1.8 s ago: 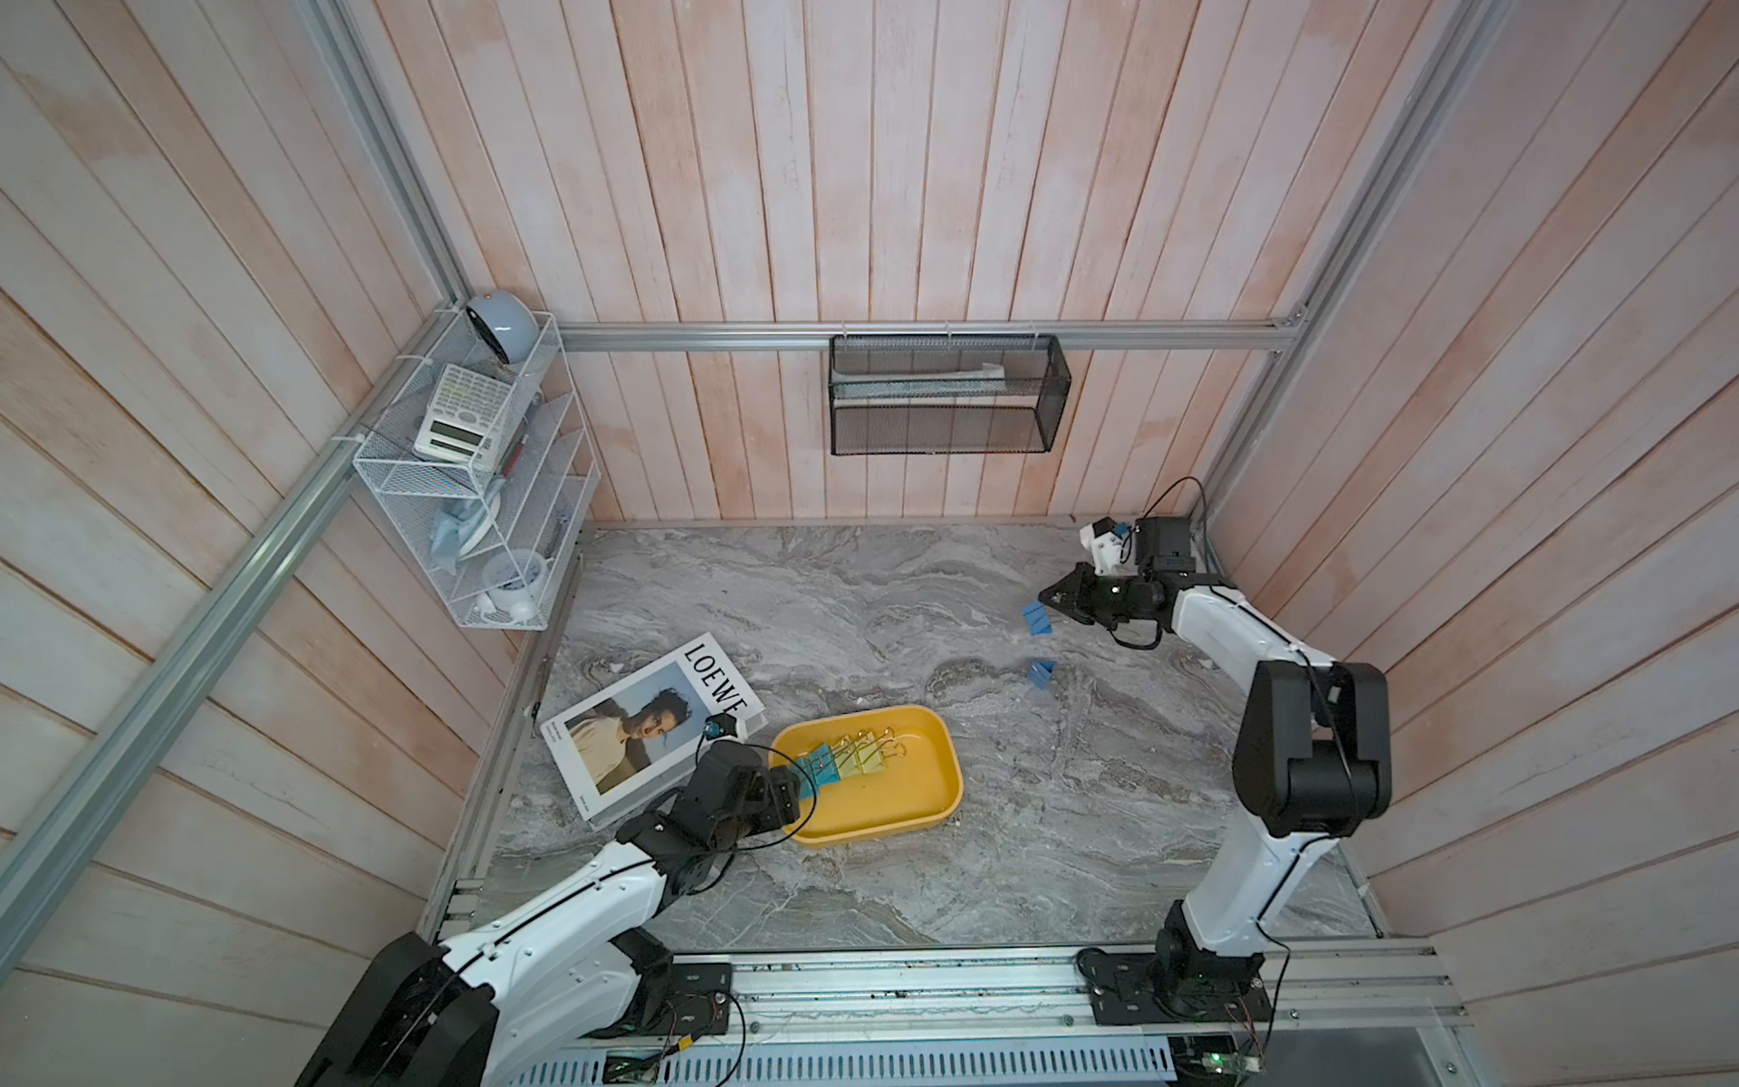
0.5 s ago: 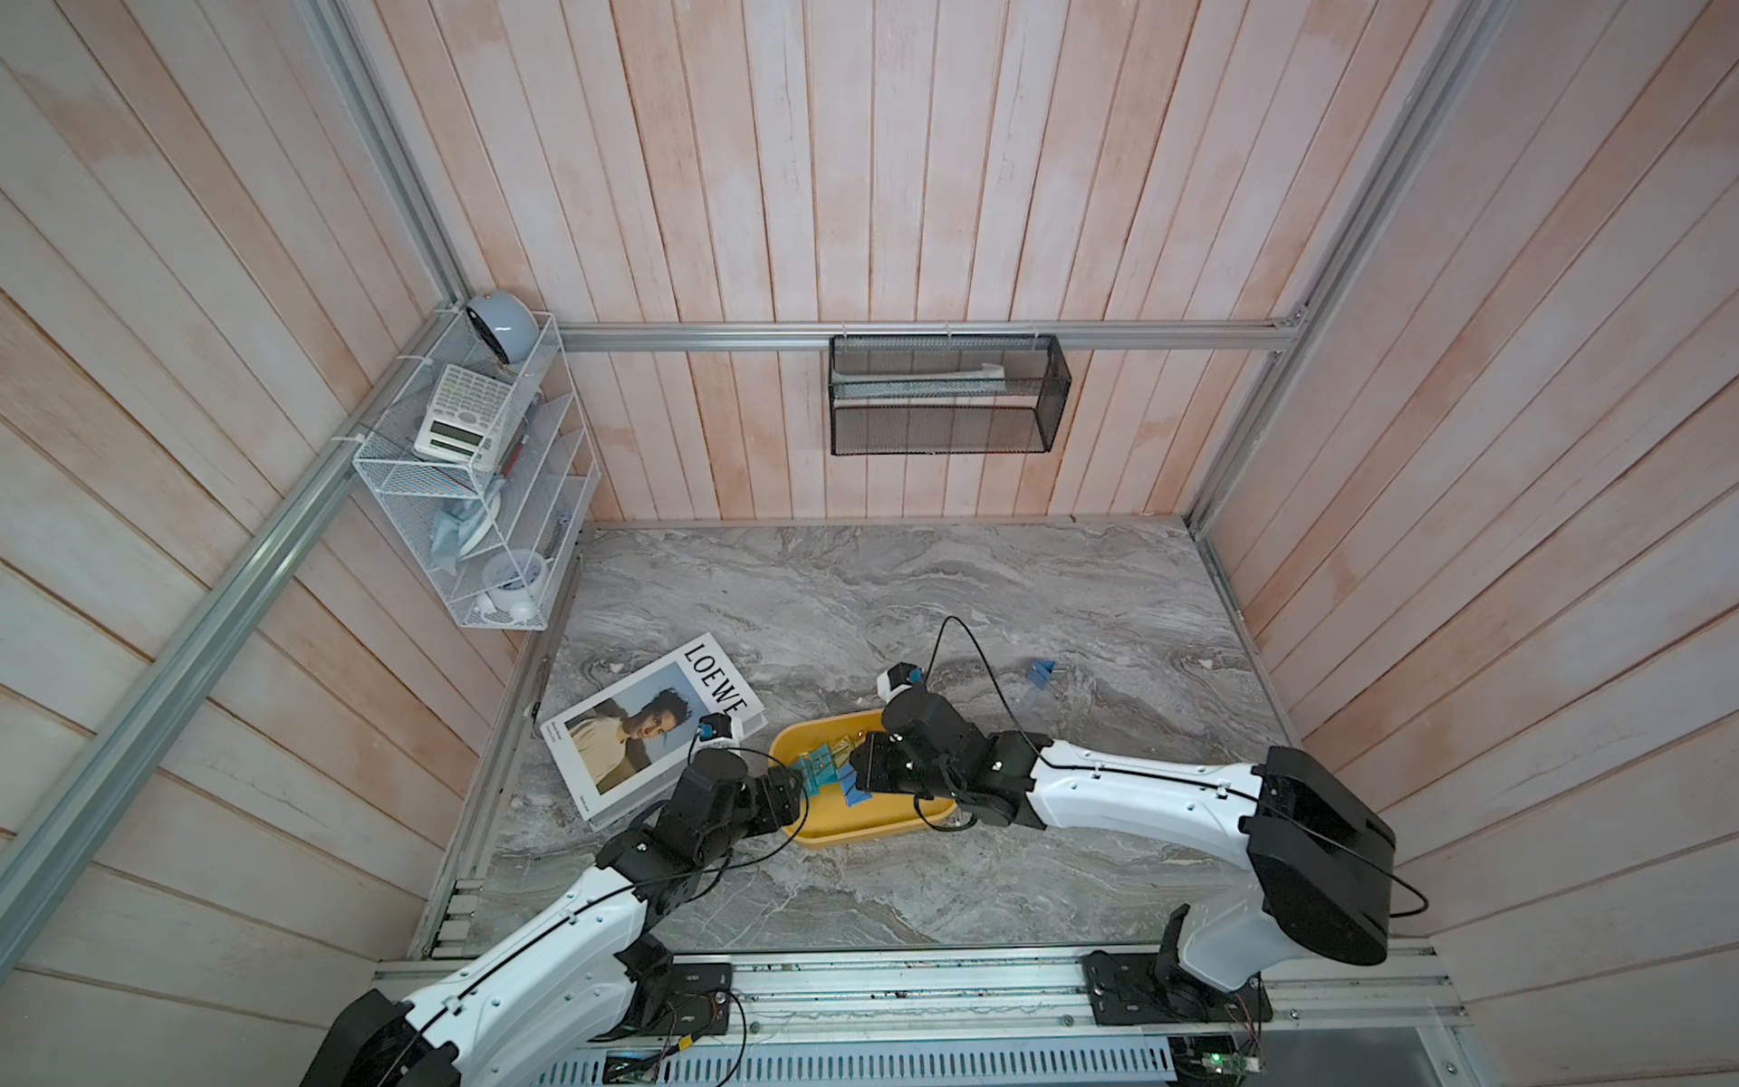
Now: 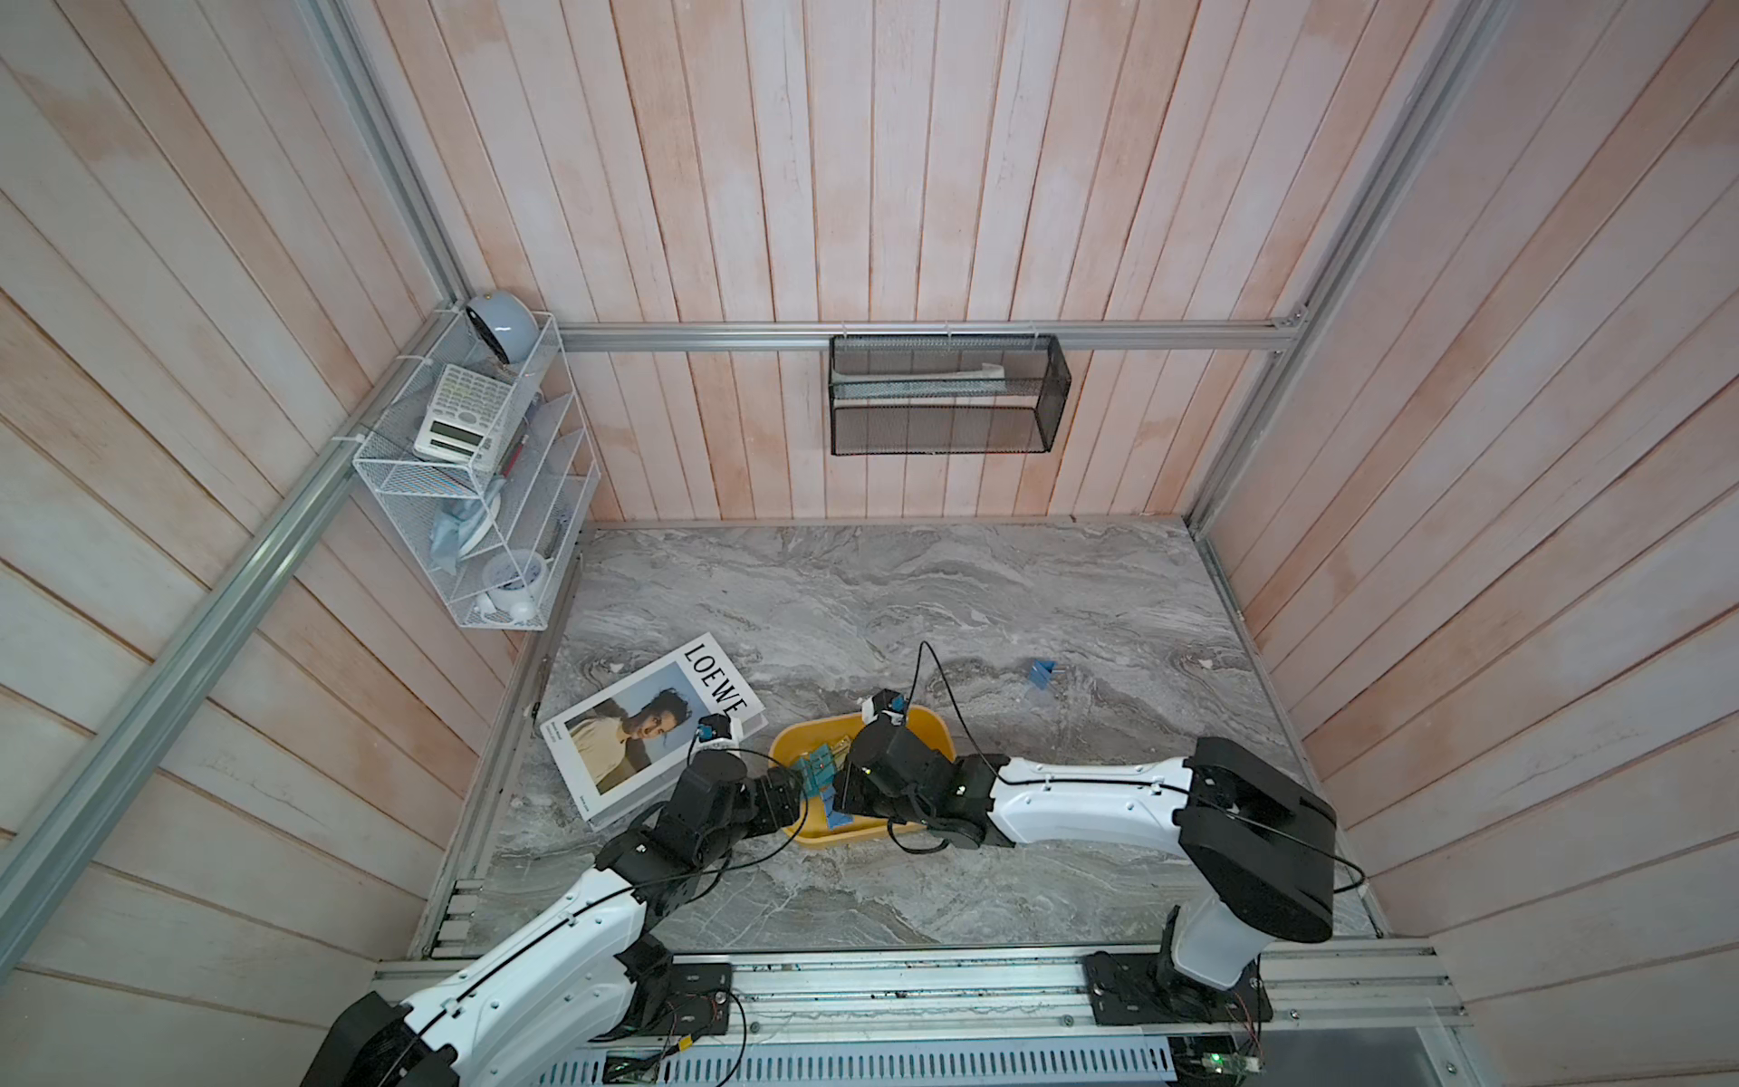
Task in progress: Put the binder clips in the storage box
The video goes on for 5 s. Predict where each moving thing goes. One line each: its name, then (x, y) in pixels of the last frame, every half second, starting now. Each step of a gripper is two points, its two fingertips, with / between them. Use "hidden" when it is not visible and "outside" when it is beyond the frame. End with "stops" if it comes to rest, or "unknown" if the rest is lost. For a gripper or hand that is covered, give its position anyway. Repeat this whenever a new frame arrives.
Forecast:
blue binder clip: (1041, 671) (1041, 671) (1041, 671) (1041, 671) (1041, 671) (1041, 672) (1041, 675) (1040, 677) (1038, 677) (1038, 670) (1005, 651)
robot's right gripper: (836, 779)/(837, 779) (824, 786)/(836, 789) (869, 740)/(889, 741) (1051, 711)/(1075, 710) (1054, 696)/(1075, 694) (1046, 698)/(1067, 694) (1054, 707)/(1066, 705) (1059, 695)/(1080, 693) (1047, 696)/(1067, 693) (1044, 686)/(1045, 686) (1007, 655)/(1008, 656)

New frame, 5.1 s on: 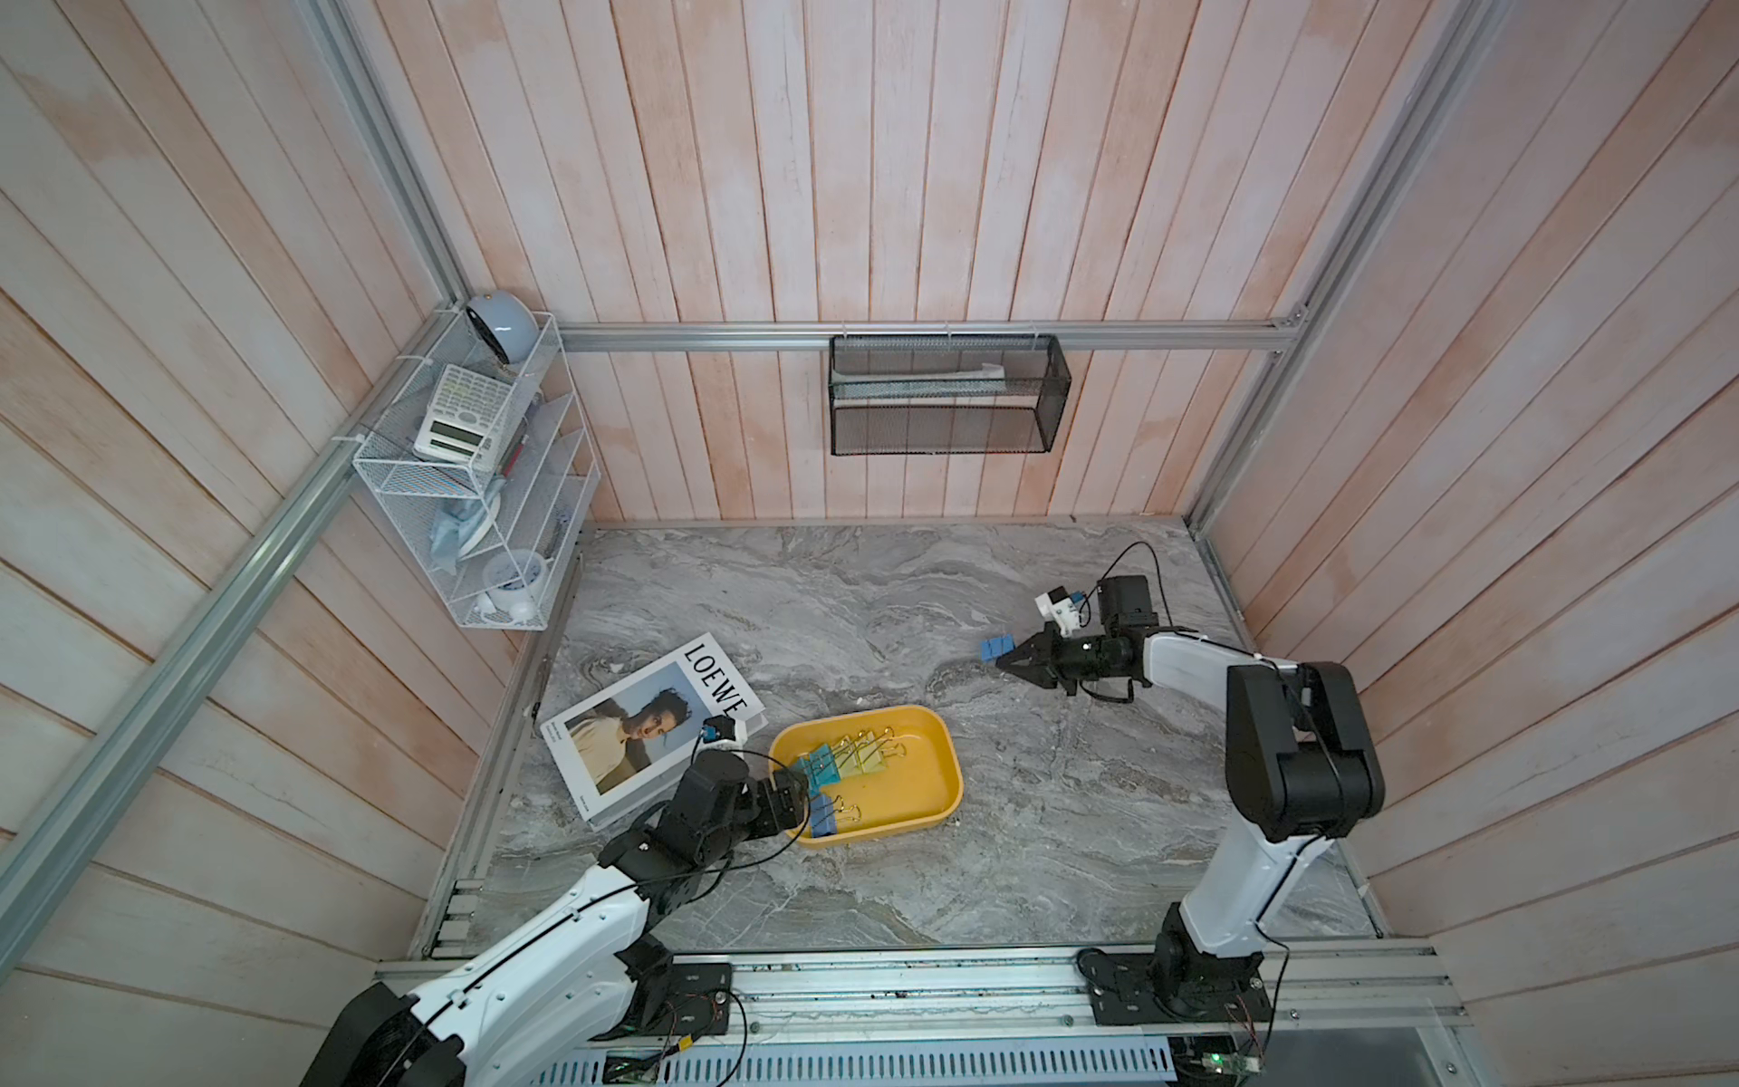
blue binder clip: (997, 647) (993, 683) (992, 690) (992, 690) (992, 690) (989, 685) (978, 666) (908, 677) (883, 788) (869, 783) (852, 800)
robot's right gripper: (997, 664)/(998, 665) (995, 677)/(1000, 695) (1011, 682)/(1020, 700) (1018, 698)/(1026, 718) (1004, 678)/(1010, 699) (991, 666)/(994, 679) (981, 663)/(982, 664) (922, 680)/(923, 681) (894, 787)/(895, 787) (878, 782)/(880, 782) (863, 796)/(865, 796)

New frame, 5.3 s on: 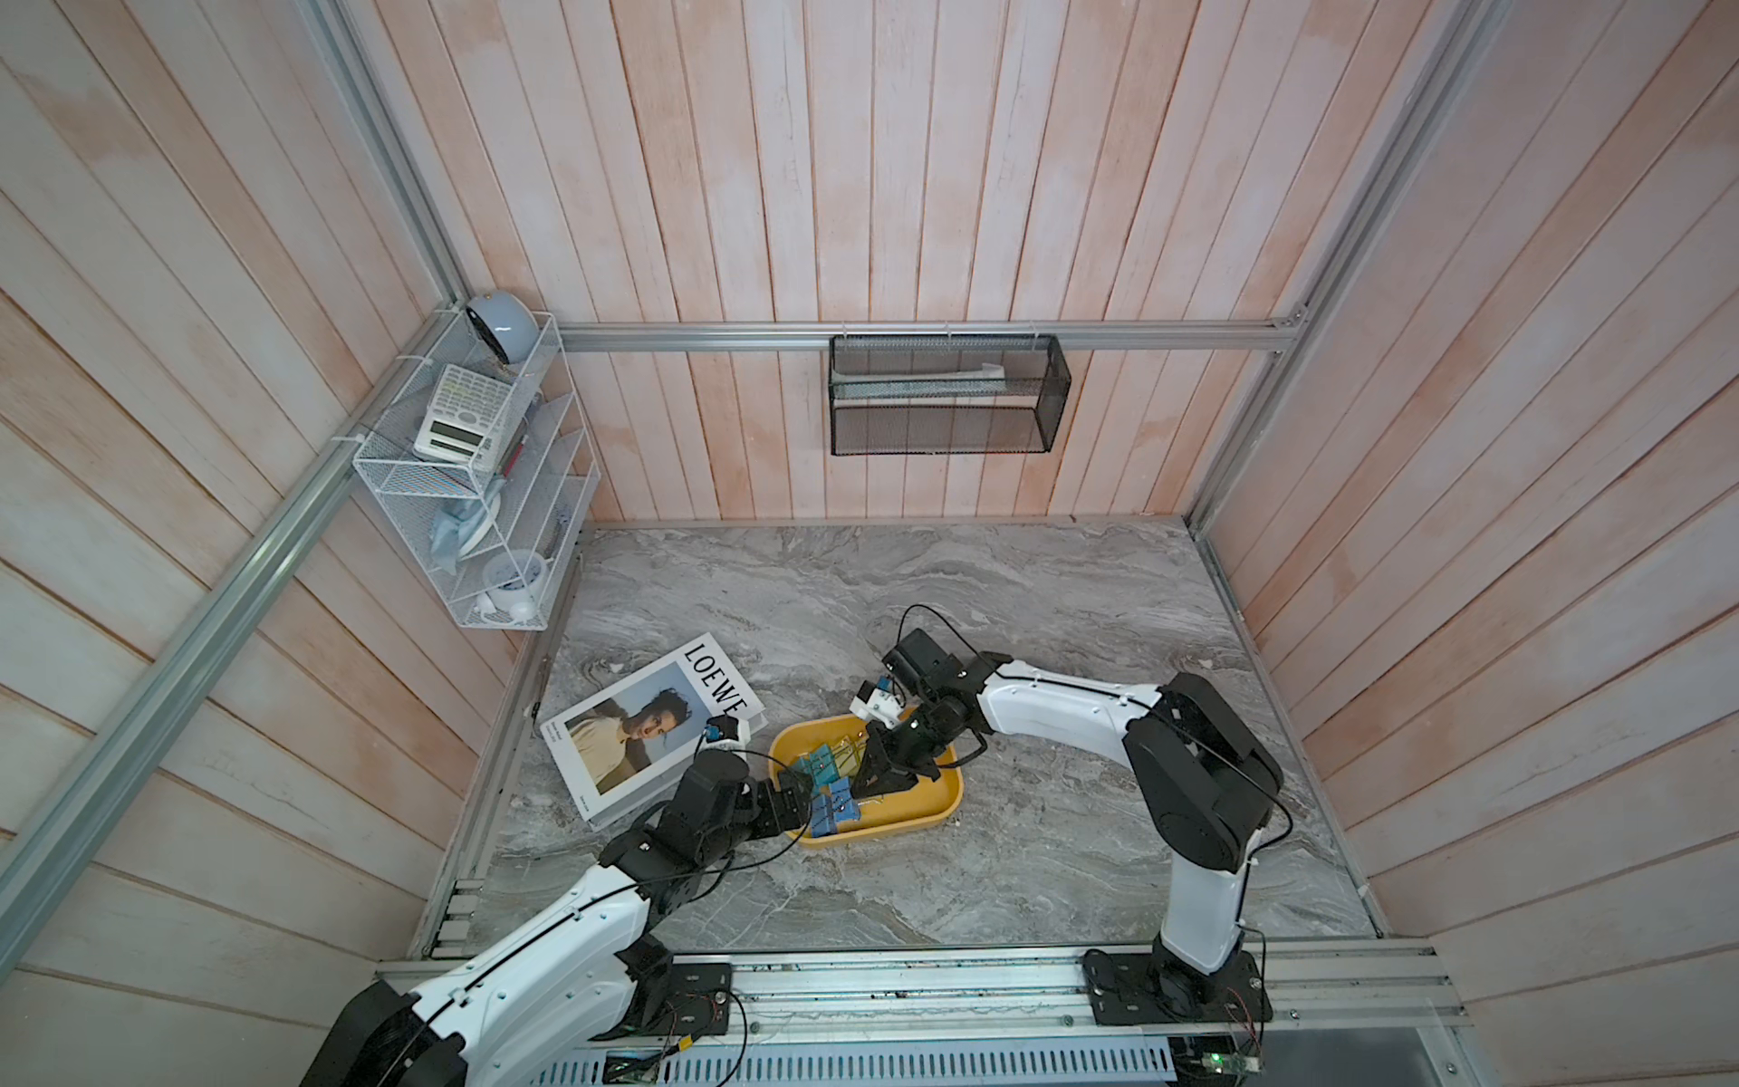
robot's left gripper: (753, 792)/(810, 781) (753, 792)/(810, 781) (753, 792)/(811, 781) (746, 787)/(804, 775) (722, 768)/(748, 757) (727, 782)/(754, 770) (735, 775)/(762, 764) (747, 764)/(775, 754) (757, 747)/(796, 734) (709, 731)/(772, 707) (564, 673)/(634, 634)
robot's right gripper: (853, 795)/(854, 796) (849, 801)/(851, 801) (841, 798)/(851, 800) (860, 781)/(875, 785) (943, 711)/(957, 716) (960, 750)/(977, 750) (948, 761)/(963, 761) (958, 764)/(965, 764) (968, 773)/(988, 772) (990, 693)/(1037, 690) (1107, 668)/(1179, 677)

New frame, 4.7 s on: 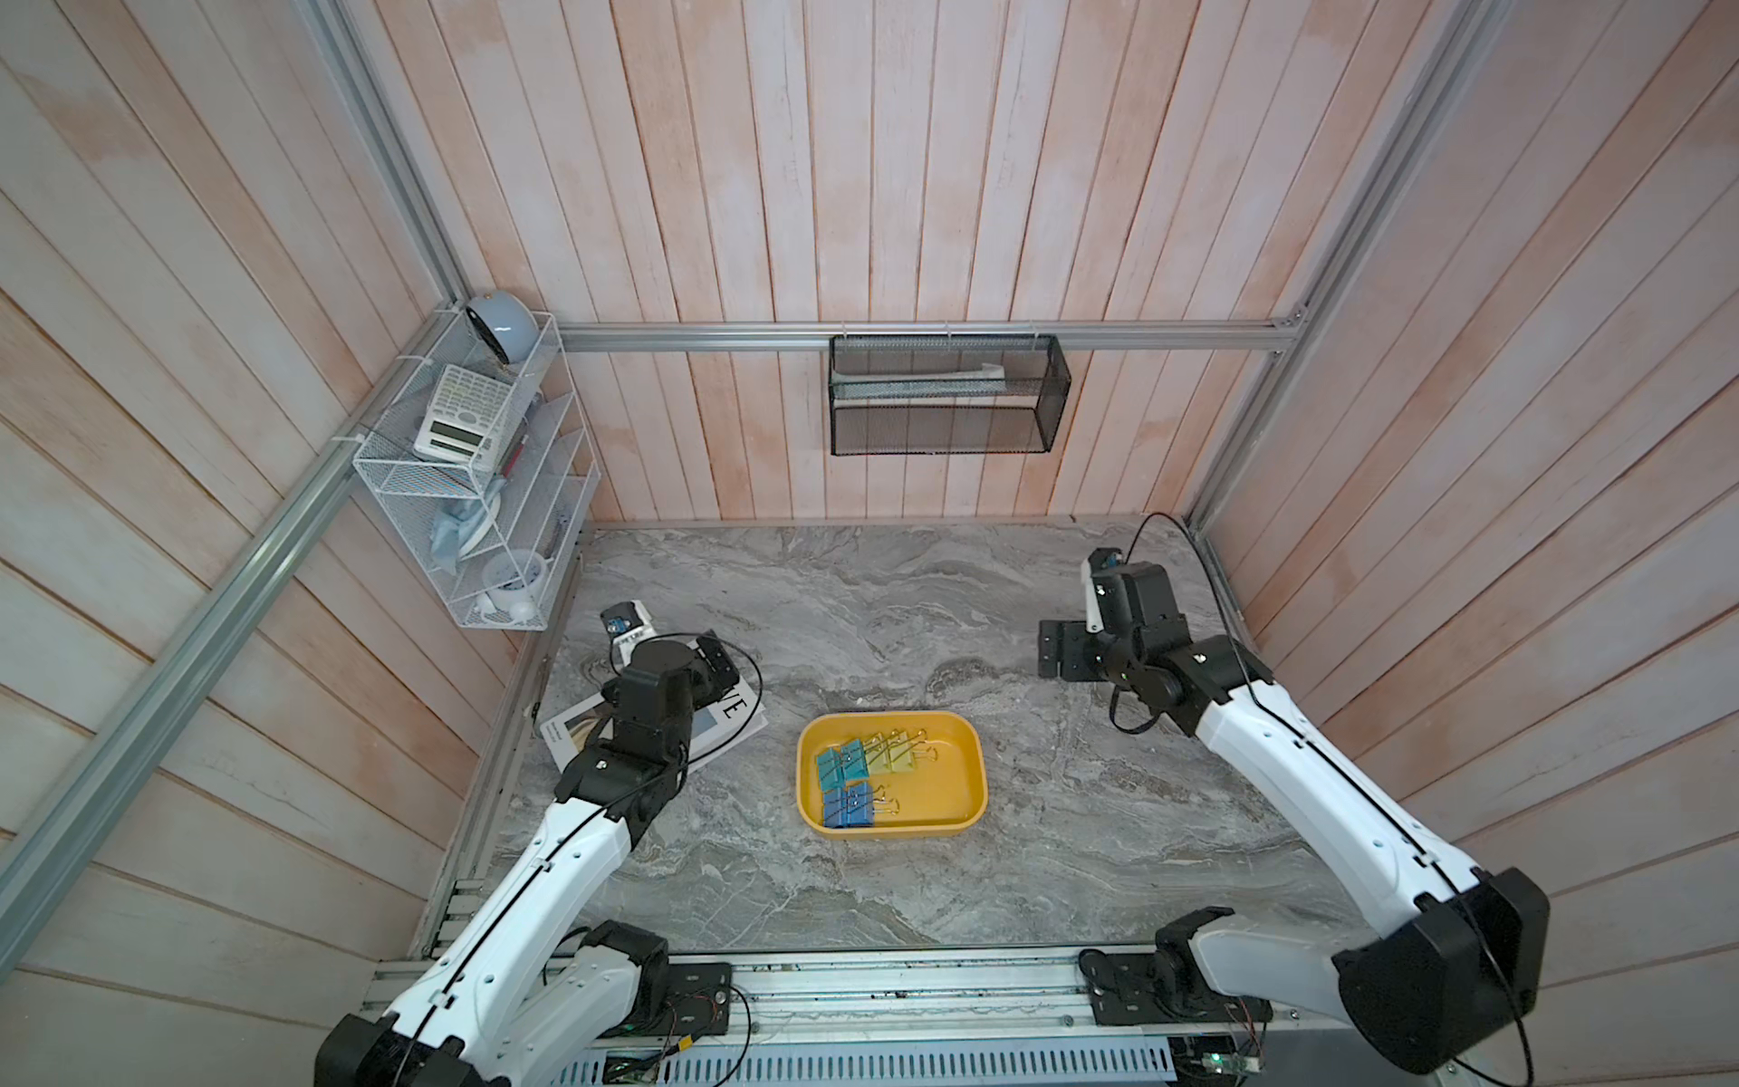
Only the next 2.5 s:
robot's left gripper: (647, 668)/(714, 637) (560, 687)/(630, 651) (604, 695)/(671, 673) (608, 670)/(674, 649) stops
robot's right gripper: (1040, 641)/(1110, 641) (1116, 684)/(1185, 694) (1121, 672)/(1189, 688) stops

